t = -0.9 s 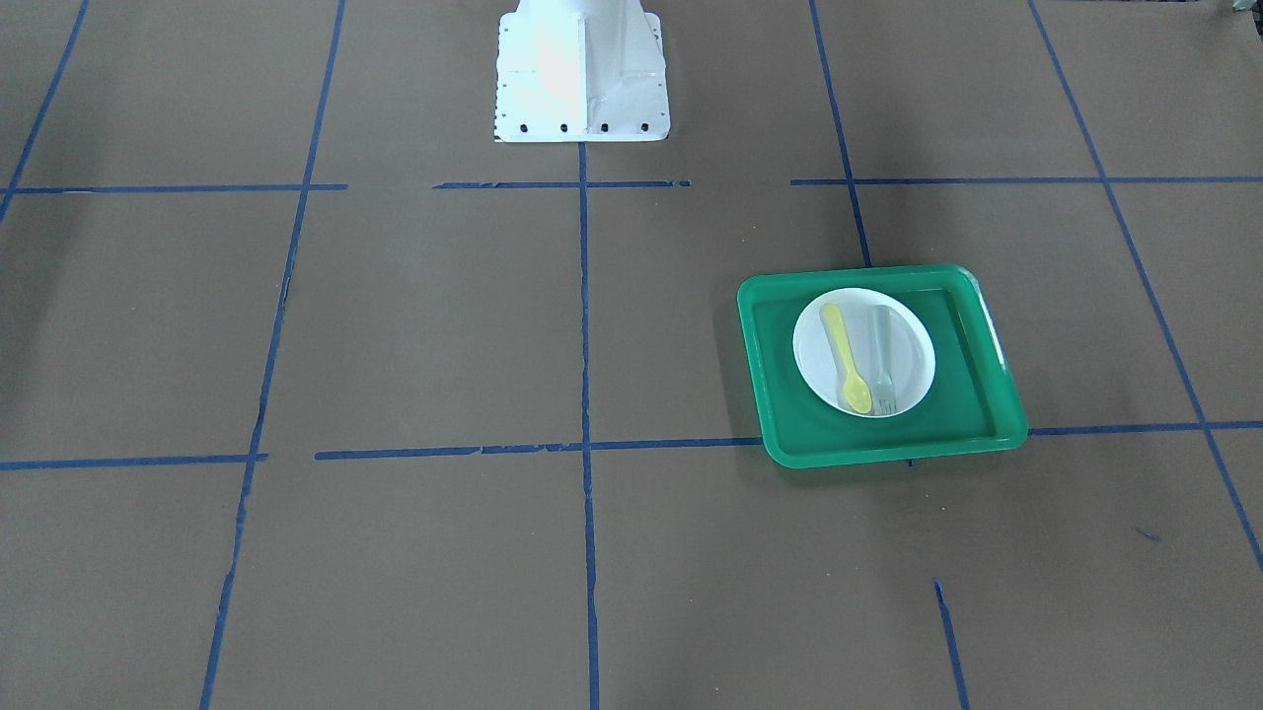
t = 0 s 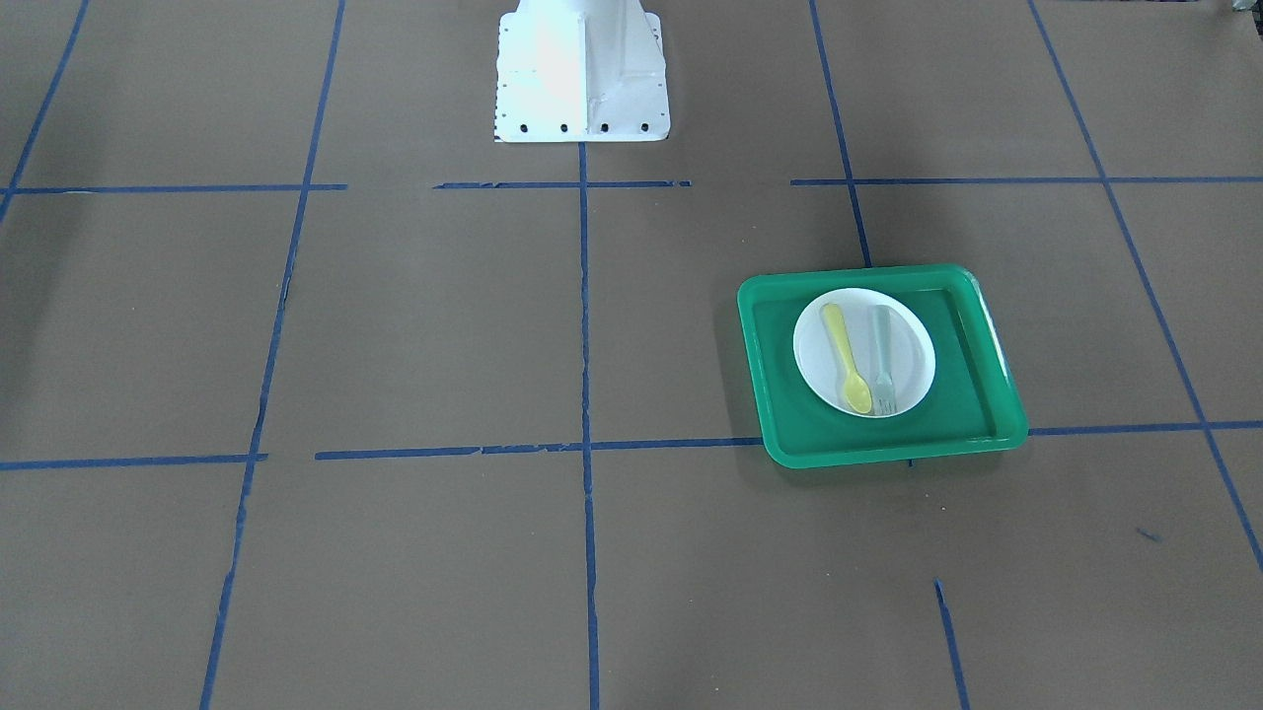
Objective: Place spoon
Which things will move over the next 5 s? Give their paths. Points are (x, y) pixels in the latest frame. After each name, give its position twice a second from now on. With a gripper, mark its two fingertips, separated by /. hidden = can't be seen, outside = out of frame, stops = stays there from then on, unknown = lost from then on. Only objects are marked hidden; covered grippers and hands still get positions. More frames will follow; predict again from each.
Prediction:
robot's left gripper: outside (1172, 323)/(1092, 311) (966, 338)/(896, 339) (896, 341)/(833, 343) (879, 343)/(821, 347) (861, 347)/(827, 349) (861, 350)/(832, 353) (857, 355)/(829, 357) (846, 354)/(830, 355) (858, 354)/(846, 355) (856, 362)/(843, 364)

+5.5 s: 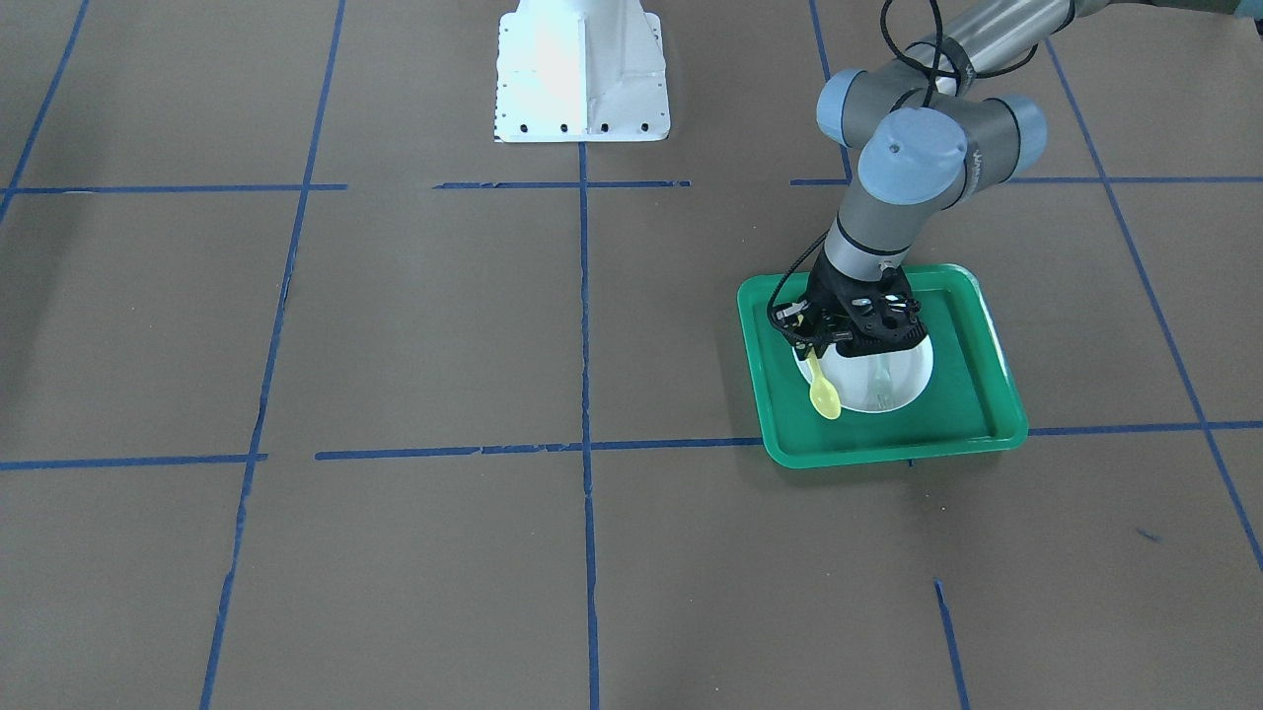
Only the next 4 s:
yellow plastic spoon: (817, 369) (803, 366) (789, 363) stops
robot's left gripper: (807, 355)/(795, 356) (784, 346)/(770, 347) (798, 351)/(768, 355) (853, 351)/(789, 349) (1055, 346)/(972, 336) outside/(1217, 284) outside outside outside

